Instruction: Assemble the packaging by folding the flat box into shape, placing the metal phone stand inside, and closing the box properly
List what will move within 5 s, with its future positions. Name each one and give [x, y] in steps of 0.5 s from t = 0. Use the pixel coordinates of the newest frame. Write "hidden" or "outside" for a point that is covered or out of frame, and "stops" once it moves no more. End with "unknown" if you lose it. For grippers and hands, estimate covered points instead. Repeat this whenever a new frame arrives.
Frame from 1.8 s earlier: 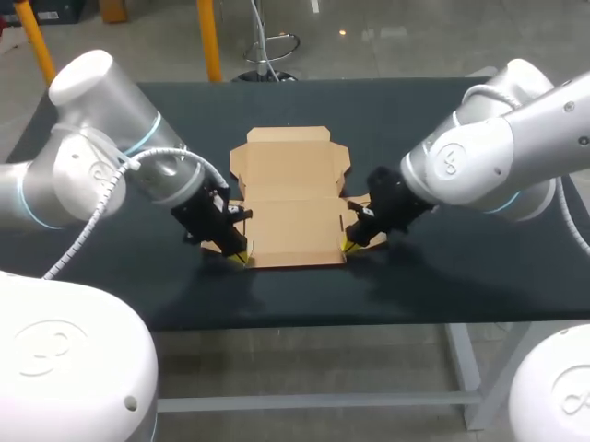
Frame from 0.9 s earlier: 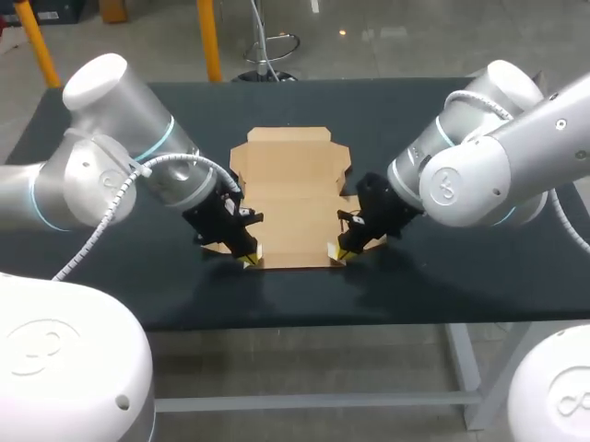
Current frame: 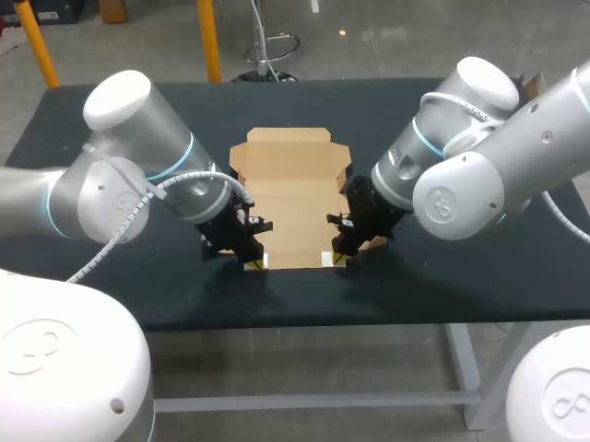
robot's left gripper: [257, 261] [258, 257] [248, 233] [234, 213] [211, 179] [212, 281] [214, 266] [207, 245] [205, 222] [204, 198] [199, 176]
robot's right gripper: [340, 258] [340, 253] [360, 233] [381, 206] [394, 189] [394, 189] [394, 188] [394, 188] [394, 181] [391, 169] [390, 167]

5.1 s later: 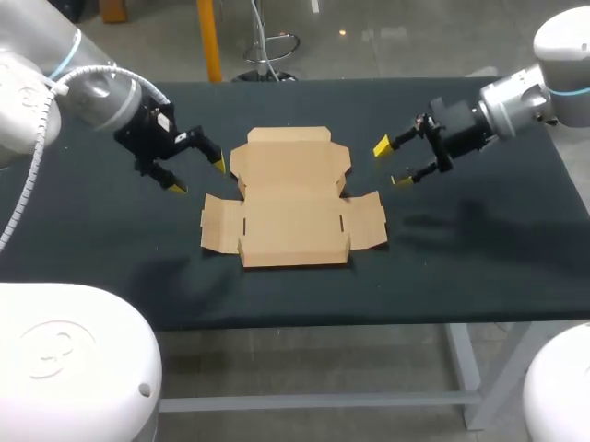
brown cardboard box: [292, 202] [292, 202] [292, 202] [292, 202] [292, 202] [292, 202] [291, 201] [288, 199] [288, 194] [293, 193] [298, 183]
robot's left gripper: [199, 175] [194, 160] [195, 143] [193, 137] [189, 133] [184, 132] [182, 132] [181, 134] [181, 134] [181, 136] [186, 126]
robot's right gripper: [391, 167] [386, 166] [378, 164] [368, 161] [359, 159] [352, 158] [342, 157] [339, 153] [342, 145] [344, 145] [356, 133]

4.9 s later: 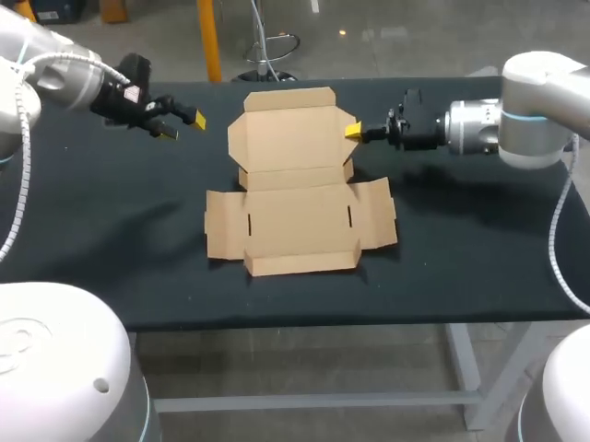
brown cardboard box: [298, 184] [300, 176] [293, 168] [289, 163] [286, 157] [282, 153] [279, 151] [278, 150] [279, 147] [279, 141] [282, 135]
robot's left gripper: [184, 128] [198, 122] [211, 117] [218, 114] [235, 112] [248, 111] [250, 109] [248, 110] [248, 110] [248, 104] [252, 97]
robot's right gripper: [353, 134] [358, 127] [353, 120] [350, 116] [346, 112] [344, 109] [341, 107] [341, 107] [342, 107] [366, 108] [392, 121]

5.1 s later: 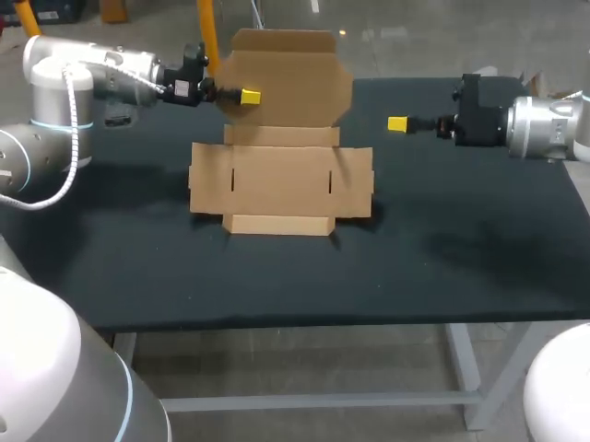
brown cardboard box: [282, 134] [282, 130] [284, 129] [285, 127] [287, 126] [291, 122] [295, 119] [299, 119] [299, 126] [298, 131] [296, 133]
robot's left gripper: [253, 96] [252, 92] [252, 92] [250, 91] [255, 88] [258, 87] [261, 86] [263, 87] [261, 96] [261, 101] [259, 104]
robot's right gripper: [396, 124] [407, 137] [406, 137] [399, 148] [399, 171] [393, 191] [386, 208] [378, 211] [357, 231] [344, 239] [336, 241]

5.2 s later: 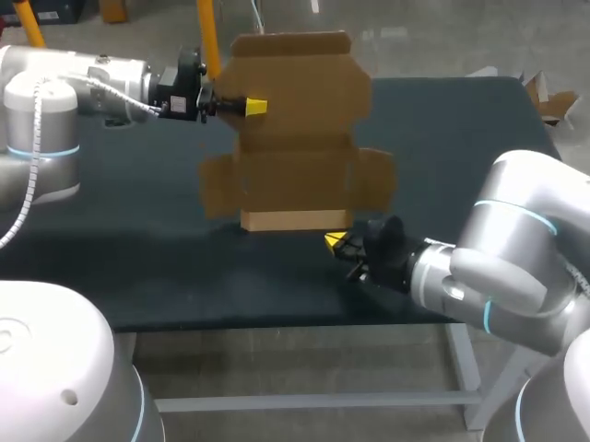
brown cardboard box: [295, 134] [295, 134] [295, 134] [295, 134] [295, 134] [295, 134] [295, 138] [295, 143] [295, 148] [296, 152] [296, 155]
robot's left gripper: [259, 104] [258, 103] [258, 103] [258, 103] [258, 103] [258, 104] [259, 109] [260, 118] [259, 125] [260, 135] [261, 141]
robot's right gripper: [335, 240] [322, 236] [308, 226] [301, 223] stops

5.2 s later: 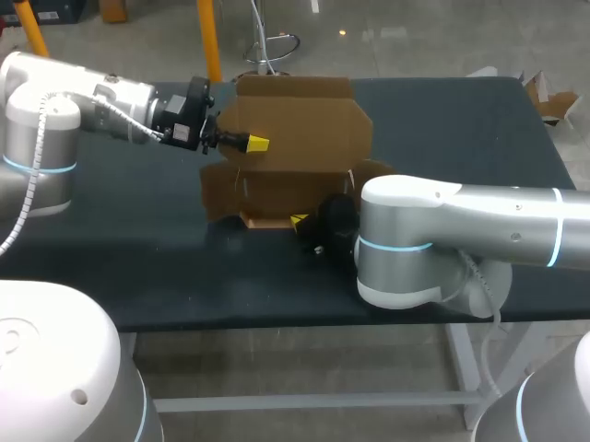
robot's right gripper: [299, 221] [299, 221] [299, 221] [299, 221] [300, 225] [320, 234] [360, 242] [394, 242] [411, 233] [412, 216] [397, 201]

